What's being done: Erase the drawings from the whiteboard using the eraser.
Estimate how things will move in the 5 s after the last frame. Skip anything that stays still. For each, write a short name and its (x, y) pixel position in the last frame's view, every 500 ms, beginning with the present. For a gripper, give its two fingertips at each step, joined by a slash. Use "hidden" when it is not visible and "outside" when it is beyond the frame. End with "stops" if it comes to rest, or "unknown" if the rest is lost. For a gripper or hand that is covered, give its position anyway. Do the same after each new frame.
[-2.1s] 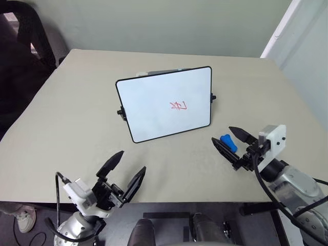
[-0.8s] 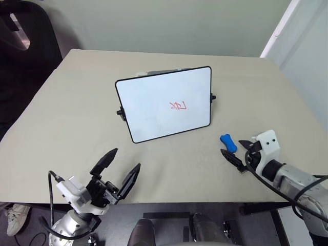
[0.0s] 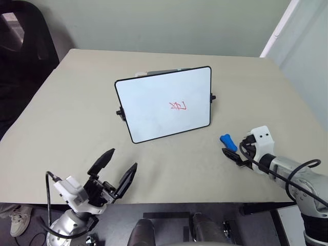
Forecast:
blue bone-shaped eraser: (229, 143) (228, 143) (219, 133) (187, 102) (187, 112) (187, 111) (188, 113) (188, 113) (188, 91) (193, 119) (188, 105)
black-framed whiteboard: (167, 104) (167, 104) (167, 104) (166, 103) (166, 103) (164, 102) (163, 102) (163, 102) (162, 101) (162, 101) (157, 98)
right gripper: (222, 149)/(240, 142) (222, 147)/(237, 141) (217, 137)/(224, 133) (185, 107)/(192, 102) (185, 115)/(191, 111) (186, 114)/(192, 110) (187, 117)/(193, 112) (187, 116)/(193, 112) (187, 95)/(193, 91) (193, 123)/(198, 118) (187, 108)/(193, 104)

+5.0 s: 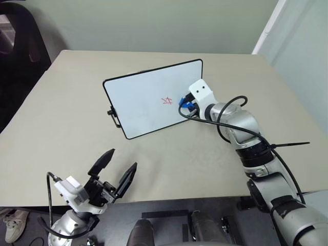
blue bone-shaped eraser: (188, 105) (173, 97) (177, 110) (177, 101) (180, 109) (177, 101) (173, 96) (175, 113) (173, 114) (174, 115) (186, 127)
black-framed whiteboard: (157, 98) (160, 104) (160, 101) (158, 99) (159, 100) (160, 106) (164, 117) (166, 119) stops
right gripper: (187, 108)/(193, 104) (173, 101)/(178, 96) (177, 114)/(183, 109) (176, 105)/(182, 100) (179, 113)/(185, 108) (176, 105)/(182, 100) (173, 101)/(178, 95) (174, 117)/(180, 112) (173, 118)/(179, 113) (174, 119)/(179, 114) (185, 131)/(191, 126)

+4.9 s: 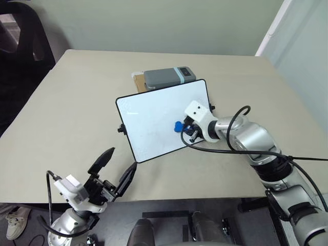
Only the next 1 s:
blue bone-shaped eraser: (183, 128) (195, 122) (242, 143)
left gripper: (114, 147)/(137, 161) (117, 148)/(139, 163) (122, 150)/(144, 166)
right gripper: (183, 132)/(188, 127) (194, 127)/(200, 121) (240, 148)/(247, 143)

